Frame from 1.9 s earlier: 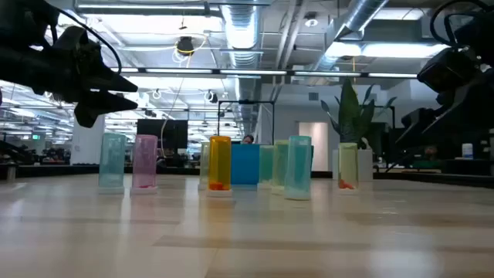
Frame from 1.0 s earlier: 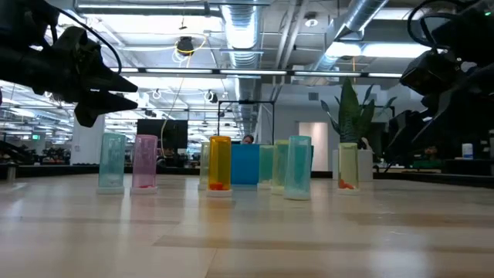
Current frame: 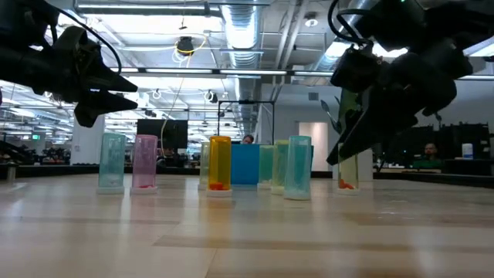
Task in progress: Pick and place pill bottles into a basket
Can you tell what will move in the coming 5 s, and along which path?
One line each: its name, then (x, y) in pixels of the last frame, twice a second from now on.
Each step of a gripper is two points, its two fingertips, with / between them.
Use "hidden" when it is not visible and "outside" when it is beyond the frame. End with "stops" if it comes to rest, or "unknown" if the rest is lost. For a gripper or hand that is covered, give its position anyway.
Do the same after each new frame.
pale yellow pill bottle with orange pills: (348, 168) (345, 164) (325, 143) (290, 113) (293, 137) hidden hidden hidden hidden hidden hidden
robot's right gripper: (341, 157)/(330, 163) (345, 163)/(337, 167) (329, 143)/(323, 145) (279, 105)/(278, 106) (284, 122)/(284, 123) (282, 147)/(282, 148) (284, 147)/(286, 149) (281, 125)/(283, 128) (274, 63)/(271, 72) (273, 109)/(267, 118) (263, 124)/(260, 131)

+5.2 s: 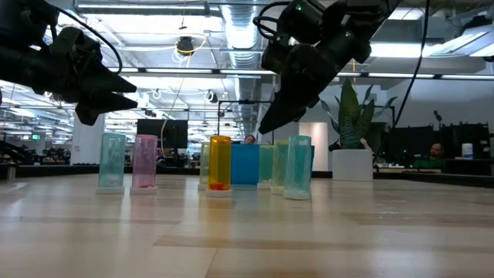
pale yellow pill bottle: (267, 167) (267, 167) (266, 167) (257, 152) (237, 116) (244, 116) (245, 126) (244, 137) (242, 148) (242, 149) hidden
robot's right gripper: (262, 125)/(260, 131) (265, 131)/(262, 136) (267, 154)/(264, 158) (265, 157)/(263, 159) (235, 110)/(236, 114) (242, 109)/(243, 110) (242, 124)/(244, 126) (234, 139)/(236, 141) stops

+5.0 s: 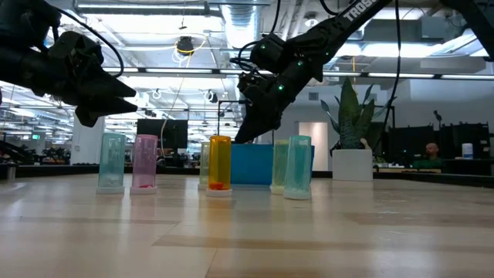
pale yellow pill bottle: (209, 166) (209, 166) (209, 166) (209, 166) (209, 166) (209, 166) (209, 166) (208, 162) (201, 145) (194, 127) (215, 130)
robot's right gripper: (236, 140)/(239, 142) (229, 108)/(232, 113) (225, 74)/(223, 83) (209, 103)/(208, 115) (204, 106)/(205, 121) (218, 120)/(217, 131) (218, 123)/(217, 131) (211, 147)/(212, 154) (208, 146)/(209, 152) (194, 110)/(196, 116) (241, 122)/(242, 125)

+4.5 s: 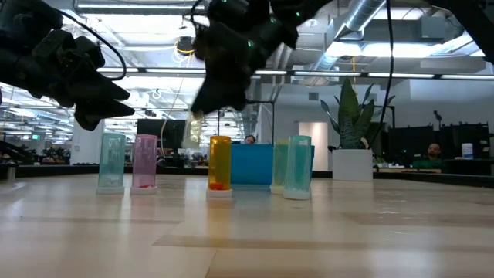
pale yellow pill bottle: (194, 127) (215, 130) (236, 134) (233, 140) (223, 147) (223, 147) hidden hidden hidden hidden hidden
robot's left gripper: (133, 113)/(128, 100) (133, 114)/(128, 101) (133, 113)/(128, 101) (133, 114)/(128, 101) (133, 114)/(128, 102) (133, 114)/(128, 102) (133, 114)/(128, 102) (133, 114)/(128, 101) (132, 113)/(127, 99) (132, 106)/(125, 91) (133, 111)/(131, 94)
robot's right gripper: (194, 110)/(196, 116) (241, 122)/(242, 125) (237, 123)/(239, 125) (224, 135)/(226, 137) (221, 136)/(224, 137) (221, 136)/(224, 137) (221, 135)/(225, 138) (224, 109)/(228, 114) (258, 27)/(256, 37) (304, 11)/(298, 27) (351, 82)/(341, 95)

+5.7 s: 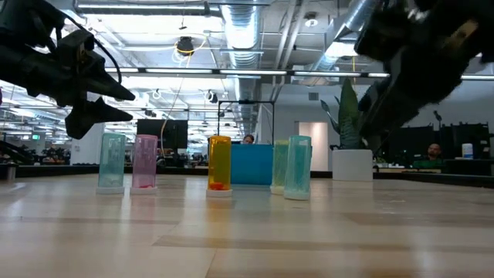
teal pill bottle: (298, 168) (298, 168) (298, 168) (298, 168) (298, 168) (298, 168) (295, 155) (291, 135) (286, 115) hidden hidden
robot's right gripper: (371, 128)/(362, 136) (370, 118)/(362, 125) (338, 114)/(333, 122) (329, 85)/(316, 113) (332, 102)/(315, 121) (324, 135)/(309, 145) (297, 137)/(286, 146) (292, 124)/(289, 128) (278, 76)/(279, 80) (282, 138)/(284, 140) (277, 145)/(280, 147)

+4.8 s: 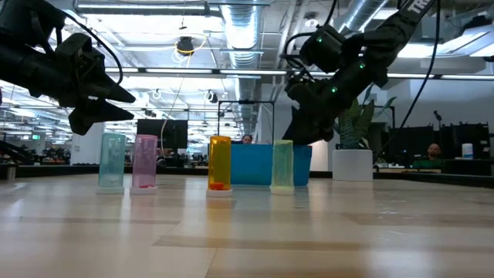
robot's left gripper: (133, 118)/(134, 104) (133, 118)/(134, 104) (133, 118)/(135, 105) (133, 118)/(135, 104) (133, 118)/(135, 104) (133, 118)/(135, 105) (133, 122)/(134, 109) (131, 128)/(132, 115) stops
robot's right gripper: (279, 149)/(282, 151) (278, 145)/(281, 148) (281, 149)/(284, 152) (281, 148)/(285, 152) (275, 128)/(279, 131) (288, 64)/(285, 74) (297, 85)/(288, 99) (293, 126)/(285, 135) (286, 130)/(281, 137) (286, 130)/(280, 137) (293, 164)/(285, 168)

